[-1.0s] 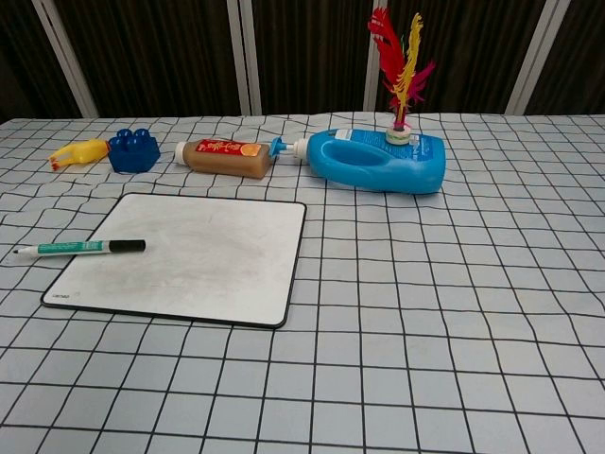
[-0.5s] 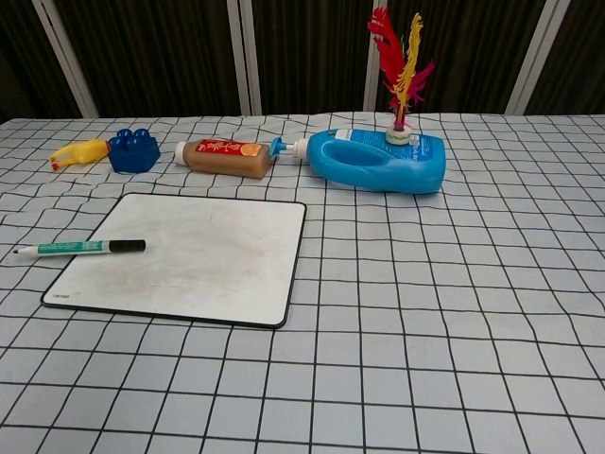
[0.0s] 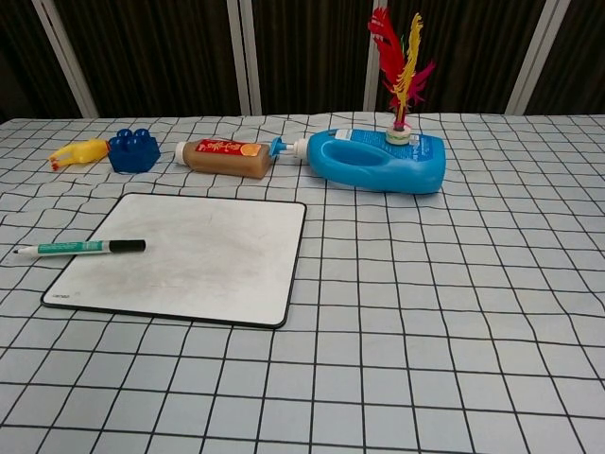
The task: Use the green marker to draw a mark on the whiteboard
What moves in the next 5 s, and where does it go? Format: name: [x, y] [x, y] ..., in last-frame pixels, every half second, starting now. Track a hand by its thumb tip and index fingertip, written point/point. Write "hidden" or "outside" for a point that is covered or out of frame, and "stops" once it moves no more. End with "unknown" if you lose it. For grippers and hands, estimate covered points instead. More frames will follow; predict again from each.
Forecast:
green marker with black cap: [80, 248] [80, 248] [80, 248] [81, 248] [82, 248] [133, 173] [209, 166] [229, 177] [238, 187] [230, 190] [205, 184]
robot hand with orange thumb: outside outside [54, 245]/[59, 222] [81, 255]/[86, 238] [87, 256]/[90, 239] [135, 180]/[132, 164] [211, 174]/[207, 156] [230, 186]/[227, 167] [239, 197]/[236, 177] [231, 199]/[229, 180] [206, 193]/[205, 174]

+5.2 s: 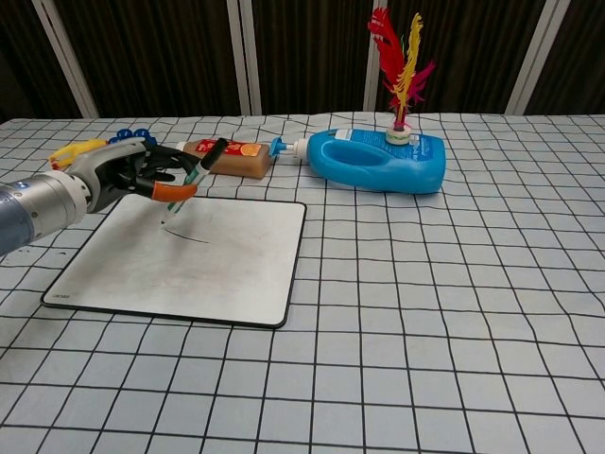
green marker with black cap: [193, 182] [209, 164] [235, 182] [243, 189] [243, 200] [211, 211] [163, 179] [120, 150] [68, 180] [8, 218] [34, 239]
robot hand with orange thumb: [195, 190]/[194, 171] [211, 173]/[208, 154] [237, 193]/[235, 173] [245, 199]/[242, 179] [245, 209]/[242, 190] [212, 221]/[210, 201] [164, 189]/[161, 168] [120, 163]/[118, 141] [68, 194]/[70, 173] [14, 230]/[10, 210] [12, 245]/[19, 212]

